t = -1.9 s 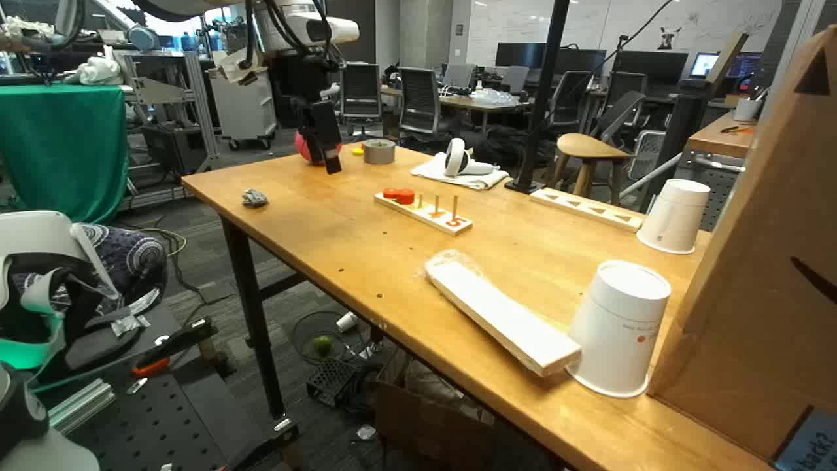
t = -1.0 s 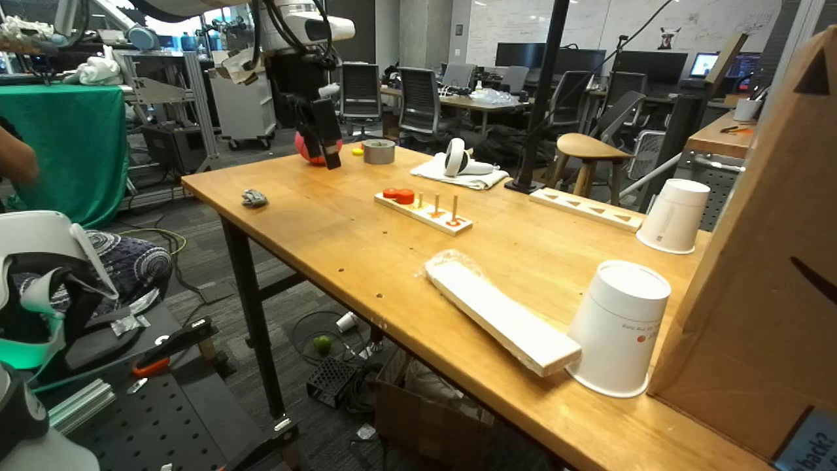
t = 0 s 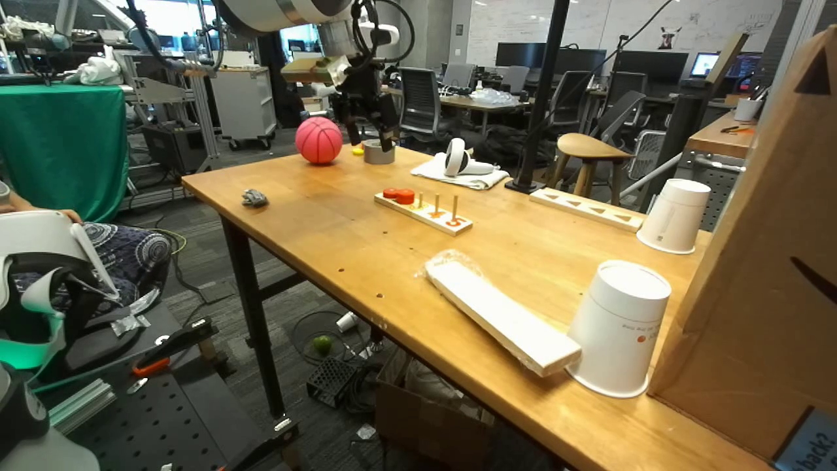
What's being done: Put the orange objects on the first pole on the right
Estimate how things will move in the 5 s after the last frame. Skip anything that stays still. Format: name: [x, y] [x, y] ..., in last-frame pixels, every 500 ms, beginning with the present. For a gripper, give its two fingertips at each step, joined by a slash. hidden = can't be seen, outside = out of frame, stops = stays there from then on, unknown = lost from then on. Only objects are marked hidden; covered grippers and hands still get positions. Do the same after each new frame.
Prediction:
orange ring: [405, 194] [405, 194] [405, 194] [405, 194] [405, 194] [405, 194] [405, 194] [404, 195] [410, 189] [424, 175] [438, 160]
gripper: [387, 149]/[357, 144] [399, 171]/[365, 166] [402, 159]/[363, 152] [410, 158]/[369, 156] [406, 162]/[371, 166] [419, 172]/[387, 179] [414, 183]/[382, 191] [412, 190]/[383, 198] [408, 195]/[393, 199] [415, 189]/[400, 194] [440, 155]/[424, 162]

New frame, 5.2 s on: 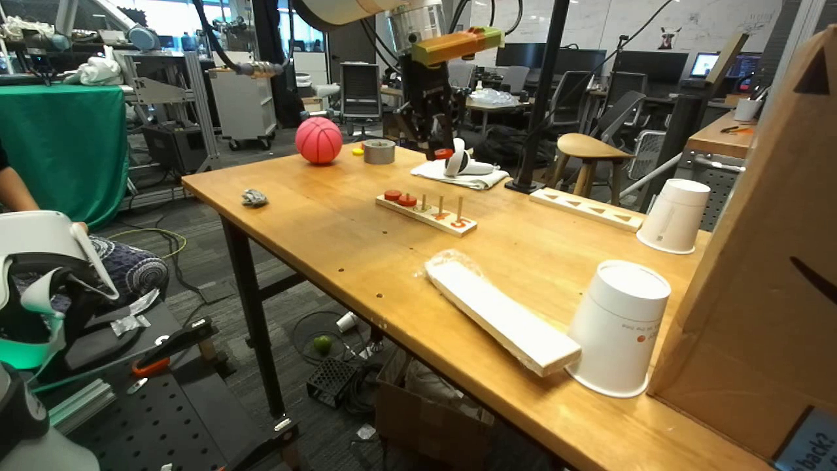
orange ring: [443, 154] [443, 166] [443, 178] [455, 181] [456, 190] [462, 191] [468, 192] [465, 195] [461, 197] [458, 209] [456, 222]
gripper: [450, 153]/[433, 160] [457, 168]/[438, 174] [452, 178]/[432, 182] [465, 180]/[444, 184] [466, 190]/[445, 194] [473, 192]/[453, 195] [478, 193]/[458, 197] [476, 194]/[456, 198] [470, 200]/[449, 203] [470, 200]/[437, 203] [407, 148]/[363, 150]

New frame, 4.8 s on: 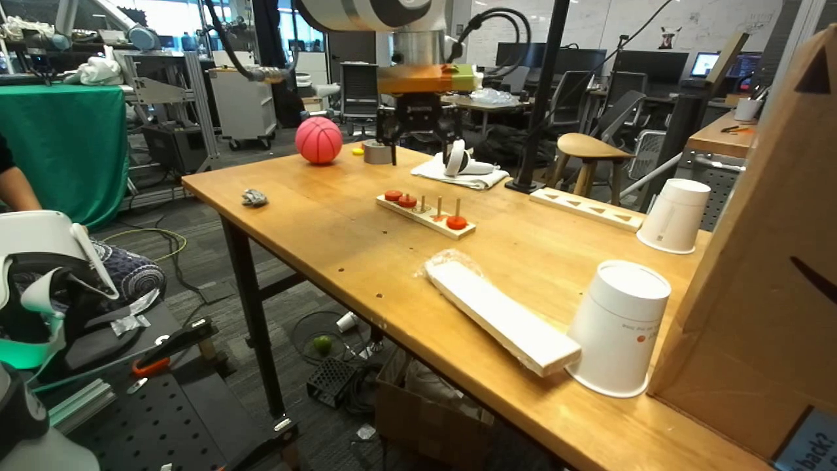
gripper: [443, 164]/[397, 166] [382, 149]/[340, 150] [404, 161]/[362, 167] [418, 168]/[376, 177] [404, 170]/[365, 178] [410, 175]/[374, 183] [409, 176]/[374, 185] [404, 187]/[368, 195] [400, 194]/[373, 200] [396, 197]/[380, 201] [400, 189]/[383, 193]

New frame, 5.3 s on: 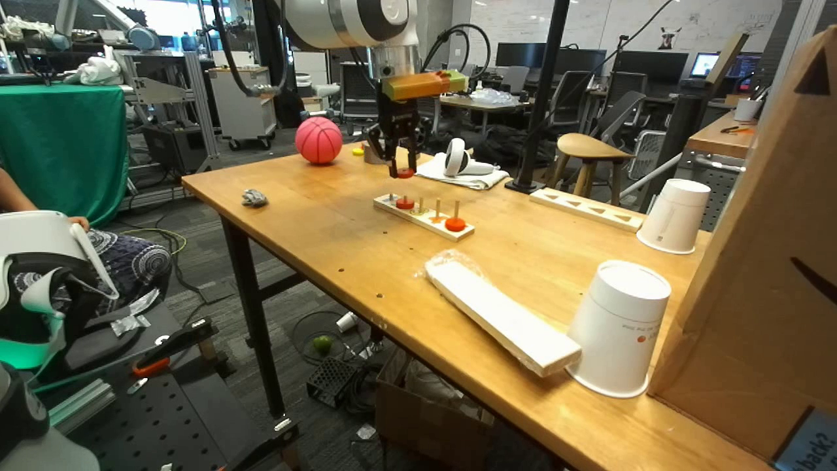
orange ring: [404, 173] [434, 173] [447, 179] [453, 187] [455, 191] [458, 193] [461, 195] [464, 196] [461, 196] [457, 197] [451, 196]
gripper: [412, 172]/[396, 177] [443, 168]/[425, 173] [464, 180]/[443, 185] [463, 189]/[441, 193] [466, 191]/[444, 195] [463, 196]/[442, 199] [473, 198]/[452, 201] [475, 198]/[453, 200] [471, 199]/[449, 201] [466, 199]/[444, 200] [462, 198]/[440, 199]

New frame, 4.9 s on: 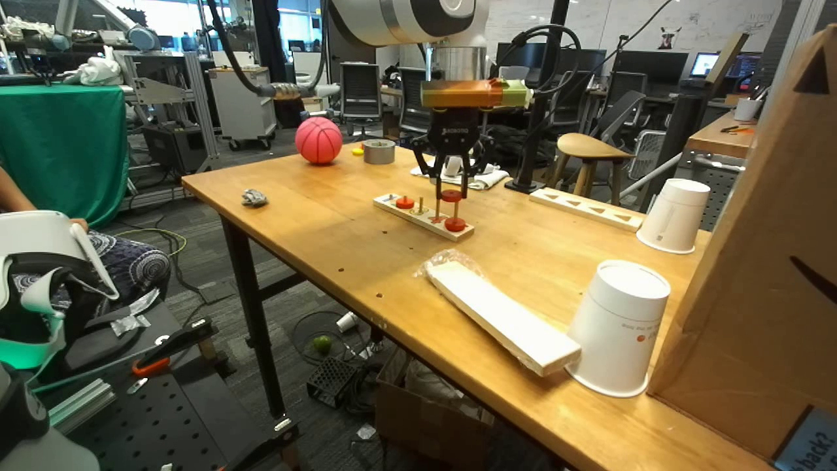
orange ring: [451, 196] [451, 196] [452, 196] [454, 196] [456, 198] [457, 197] [458, 196] [458, 199] [456, 220] stops
gripper: [462, 198]/[440, 199] [463, 199]/[441, 199] [463, 199]/[441, 199] [465, 199]/[443, 200] [467, 199]/[445, 200] [468, 199]/[446, 200] [469, 199]/[446, 200] [469, 200]/[447, 201] [479, 214]/[435, 214] [476, 192]/[428, 194] [437, 175]/[393, 177]

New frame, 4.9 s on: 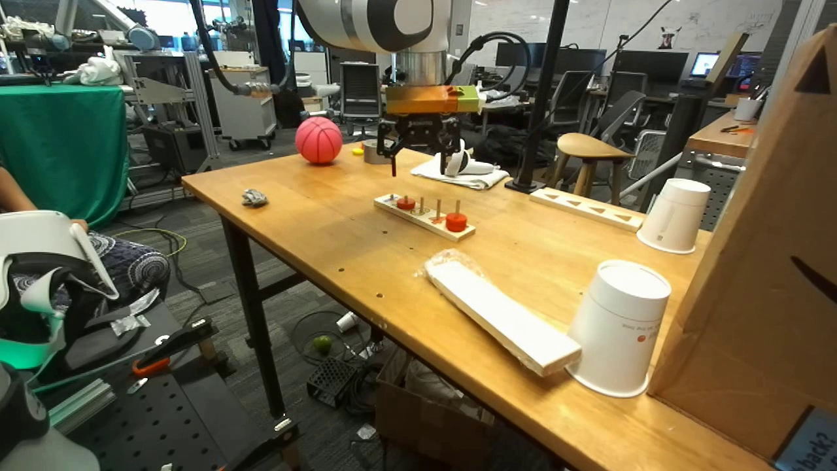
orange ring: [405, 204] [405, 204] [405, 204] [405, 204] [405, 204] [405, 204] [407, 204] [409, 203] [419, 185] [441, 177] [459, 184]
gripper: [441, 174]/[397, 176] [425, 186]/[381, 187] [418, 195]/[375, 195] [416, 196]/[373, 197] [422, 199]/[379, 200] [427, 201]/[385, 202] [419, 205]/[394, 206] [417, 204]/[398, 205] [429, 186]/[410, 188] [451, 178]/[431, 180] [471, 186]/[450, 188]

